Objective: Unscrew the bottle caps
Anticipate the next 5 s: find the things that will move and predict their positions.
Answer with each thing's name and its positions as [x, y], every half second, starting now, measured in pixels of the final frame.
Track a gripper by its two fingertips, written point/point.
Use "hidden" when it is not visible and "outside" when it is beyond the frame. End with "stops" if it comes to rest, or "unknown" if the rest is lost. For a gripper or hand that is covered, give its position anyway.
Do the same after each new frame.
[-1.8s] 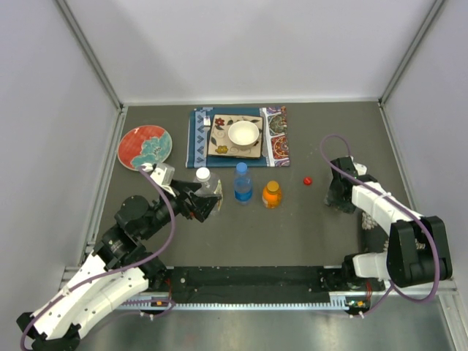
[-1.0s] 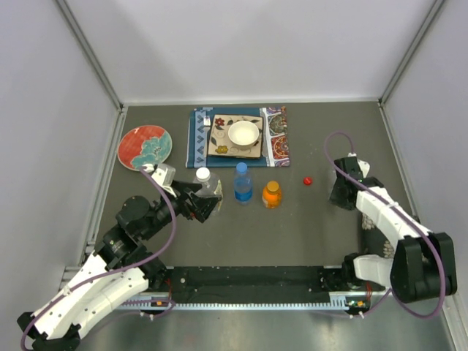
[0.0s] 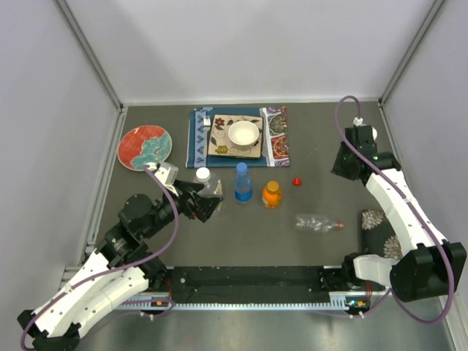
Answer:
empty clear plastic bottle: [317, 224] [312, 232] [314, 230] [315, 231] [315, 231] [315, 231] [316, 228] [320, 221] [319, 189] [319, 181] [320, 172]
robot's left gripper: [204, 185]/[223, 196] [206, 185]/[224, 196] [261, 211]/[273, 234] [294, 211]/[300, 239] [313, 206]/[314, 233] [316, 215]/[313, 241] [314, 224]/[312, 242] [315, 219]/[315, 236] [313, 178]/[317, 193] [321, 178]/[323, 194] [321, 178]/[322, 195]
robot's right gripper: [335, 170]/[340, 172] [318, 185]/[330, 191] [319, 184]/[330, 189] [338, 161]/[353, 171] [345, 161]/[359, 171] [344, 163]/[358, 172] [344, 164]/[358, 172] [352, 155]/[367, 163] [364, 148]/[380, 156] [338, 157]/[353, 163] [332, 161]/[337, 163]

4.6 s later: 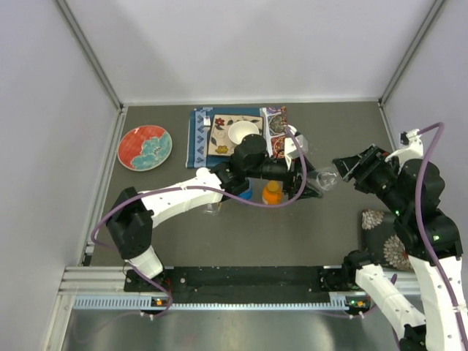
empty clear plastic bottle: [319, 181] [321, 169] [323, 158] [318, 139] [308, 141] [302, 143] stops
robot's left gripper: [321, 178]/[323, 194] [321, 178]/[322, 196] [280, 152]/[295, 175] [212, 166]/[235, 184] [201, 188]/[221, 207] [203, 190]/[223, 210] [204, 190]/[224, 209] [205, 190]/[224, 210] [205, 191]/[224, 210] [205, 191]/[224, 210] [204, 186]/[226, 200]
robot's right gripper: [334, 159]/[347, 165] [331, 161]/[337, 164] [337, 148]/[344, 150] [327, 122]/[334, 124] [310, 121]/[316, 122] [305, 128]/[311, 128] [300, 129]/[311, 130] [298, 127]/[310, 127] [296, 126]/[310, 127] [293, 121]/[307, 122] [267, 154]/[283, 152]

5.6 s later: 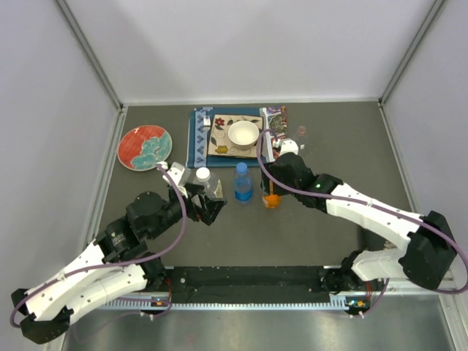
orange juice bottle: [272, 196] [272, 196] [269, 181] [260, 176] [248, 180] [245, 184] [250, 181] [244, 172] [242, 172] [240, 173] [245, 179]
orange bottle cap: [273, 186] hidden [283, 167] [276, 167] [265, 167] [258, 167] [262, 169] [253, 161] [252, 160] [250, 161] [255, 162]
robot's left gripper: [204, 187]/[226, 199] [203, 190]/[224, 202] [200, 187]/[222, 199] [223, 143]/[239, 164] [248, 171]/[251, 194] [253, 182]/[254, 192] [252, 175]/[260, 191] [243, 166]/[256, 180] [241, 167]/[254, 182] [240, 168]/[253, 183] [245, 171]/[254, 187]
robot's right gripper: [263, 185]/[281, 181] [268, 187]/[278, 185] [274, 180]/[283, 178] [266, 169]/[273, 165] [257, 168]/[263, 163] [251, 169]/[257, 165] [253, 156]/[264, 152] [251, 153]/[262, 150] [247, 153]/[261, 150] [249, 155]/[255, 154] [248, 160]/[254, 157]

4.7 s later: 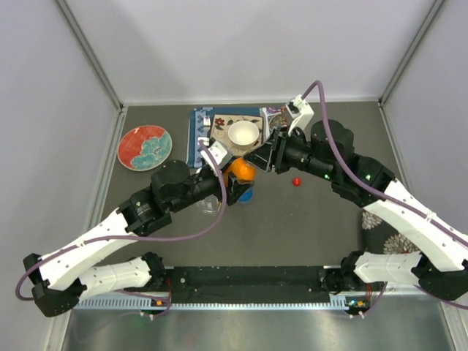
orange juice bottle: [240, 173] [248, 186] [252, 207] [252, 208] [252, 190] [253, 172] [252, 170] [250, 171] [248, 174] [254, 194] [256, 209]
orange bottle cap: [250, 161] [260, 168] [269, 192] [269, 197] [267, 180] [265, 163] [262, 160] [262, 159] [261, 159] [269, 180] [273, 197]
robot's left gripper: [240, 167]/[253, 182] [261, 182]/[259, 199] [265, 207]/[250, 220] [265, 206]/[254, 220] [264, 178]/[266, 194] [257, 167]/[266, 184] [255, 163]/[266, 181] [252, 164]/[264, 181] [251, 167]/[262, 185] [268, 192]/[261, 210] [268, 210]/[253, 222]
robot's right gripper: [247, 156]/[253, 154] [257, 171]/[261, 163] [266, 201]/[264, 188] [268, 206]/[266, 187] [275, 180]/[287, 156] [262, 152]/[283, 142] [256, 149]/[274, 144] [258, 155]/[270, 152] [256, 158]/[263, 155] [265, 189]/[266, 176] [269, 210]/[265, 194]

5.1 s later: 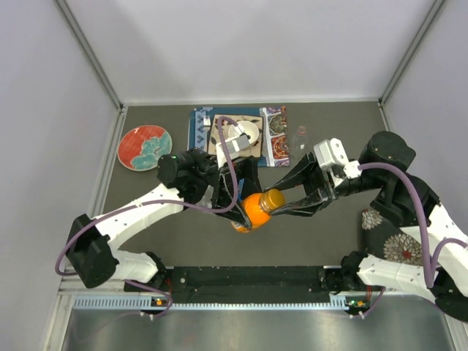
orange juice bottle: [255, 211] [257, 211] [260, 203] [258, 198] [254, 194] [248, 191] [238, 193] [228, 194] [229, 194] [230, 194] [244, 190]
orange bottle cap: [273, 199] [276, 200] [278, 193] [288, 177] [299, 157] [306, 146] hidden hidden [316, 179] stops
robot's left gripper: [268, 211]/[252, 223] [269, 211]/[254, 223] [270, 200]/[261, 217] [266, 213]/[250, 228] [269, 194]/[261, 211] [243, 186]/[245, 207] [234, 189]/[237, 210] [233, 190]/[237, 210] [235, 189]/[239, 209] [235, 190]/[239, 209] [246, 187]/[251, 203]
robot's right gripper: [269, 211]/[265, 196] [271, 212]/[267, 196] [272, 202]/[271, 188] [275, 217]/[270, 202] [301, 152]/[309, 141] [304, 174]/[314, 174] [310, 189]/[319, 192] [309, 183]/[317, 185] [312, 179]/[322, 182] [313, 173]/[326, 178] [308, 137]/[326, 139]

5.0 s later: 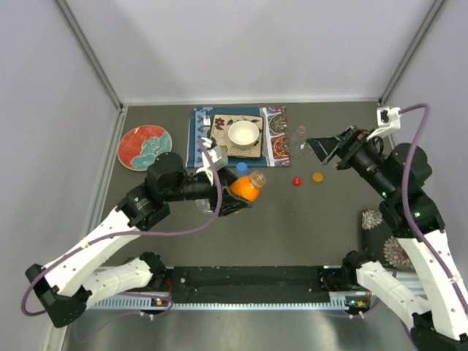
orange juice bottle: [245, 189] [259, 189] [258, 189] [267, 181] [307, 154] [338, 133] [331, 138] [325, 143] stops
robot's left gripper: [247, 186]/[252, 203] [261, 185]/[266, 203] [262, 183]/[267, 201] [255, 172]/[265, 197] [203, 160]/[224, 182] [193, 168]/[215, 189] [194, 171]/[216, 190] [201, 171]/[223, 189] stops
robot's right gripper: [307, 138]/[324, 139] [270, 172]/[280, 164] [265, 176]/[270, 171] [268, 169]/[272, 166] [326, 113]/[336, 116] [338, 121]/[347, 125] [325, 130]/[333, 133] [324, 133]/[332, 136] [320, 135]/[333, 139] [320, 132]/[335, 137] [306, 108]/[323, 112]

